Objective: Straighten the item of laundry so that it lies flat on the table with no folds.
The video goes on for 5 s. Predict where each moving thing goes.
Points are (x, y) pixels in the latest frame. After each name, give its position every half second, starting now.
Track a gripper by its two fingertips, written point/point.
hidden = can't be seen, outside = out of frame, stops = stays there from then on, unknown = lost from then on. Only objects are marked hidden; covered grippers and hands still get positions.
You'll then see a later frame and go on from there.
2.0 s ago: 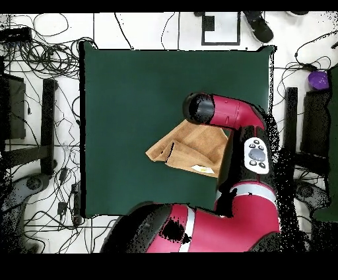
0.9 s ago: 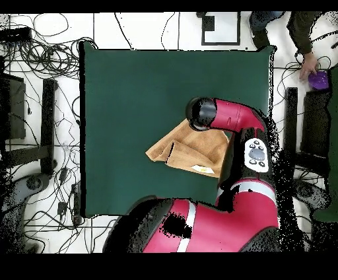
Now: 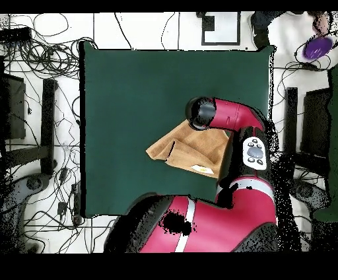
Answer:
tan towel: (193, 146) (193, 146) (193, 146) (197, 142) (200, 138) (200, 136) stops
gripper: (202, 112)/(209, 114) (206, 114)/(206, 114) (206, 114)/(206, 114) (213, 111)/(213, 111) (223, 106)/(223, 106) (223, 105)/(223, 105) (226, 106)/(226, 106) (235, 114)/(235, 114) (240, 121)/(240, 121) (241, 124)/(241, 124) (229, 119)/(238, 122)

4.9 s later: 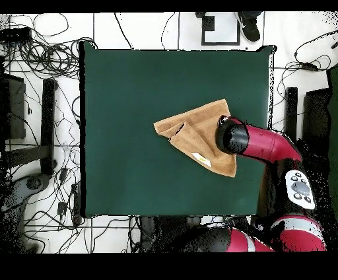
gripper: (234, 121)/(237, 122) (224, 114)/(234, 118) (215, 112)/(225, 116) (200, 111)/(210, 113) (192, 114)/(202, 117) (189, 114)/(199, 117) (181, 109)/(192, 112) (177, 114)/(187, 117) (180, 122)/(190, 124) (183, 128)/(193, 131) (184, 131)/(194, 134)

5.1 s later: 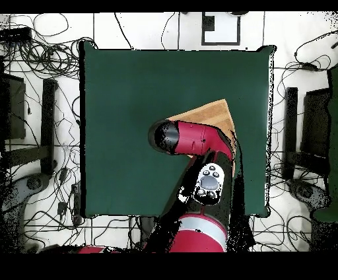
gripper: (185, 132)/(195, 134) (184, 131)/(194, 134) (170, 134)/(180, 137) (165, 138)/(174, 141) (170, 138)/(179, 141) (178, 135)/(187, 139) (191, 134)/(201, 139) (201, 136)/(208, 139) (210, 131)/(210, 131) (216, 127)/(217, 127) (220, 122)/(230, 128)

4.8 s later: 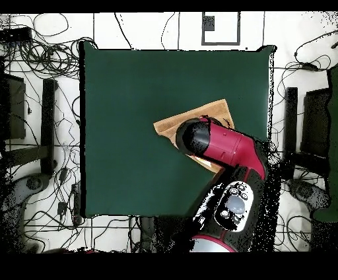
gripper: (219, 123)/(229, 129) (216, 121)/(226, 127) (207, 119)/(217, 124) (202, 117)/(211, 122) (195, 114)/(204, 120) (188, 113)/(198, 118) (185, 113)/(194, 118) (178, 113)/(188, 118) (172, 113)/(182, 118) (172, 115)/(182, 119) (172, 116)/(182, 121)

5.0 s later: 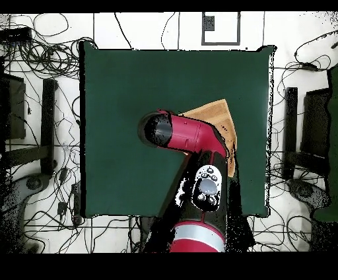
gripper: (172, 116)/(182, 120) (171, 120)/(181, 124) (172, 125)/(182, 129) (174, 130)/(184, 134) (186, 132)/(196, 136) (187, 133)/(196, 137) (185, 127)/(195, 132) (186, 120)/(195, 126) (187, 115)/(197, 121) (187, 113)/(196, 118) (186, 119)/(195, 123)

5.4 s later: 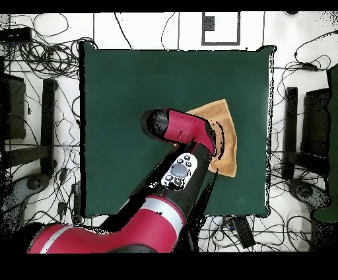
gripper: (185, 121)/(194, 126) (182, 124)/(191, 128) (180, 129)/(189, 133) (184, 133)/(193, 138) (185, 126)/(194, 131) (185, 120)/(194, 124) (184, 125)/(193, 129) (183, 128)/(192, 132) stops

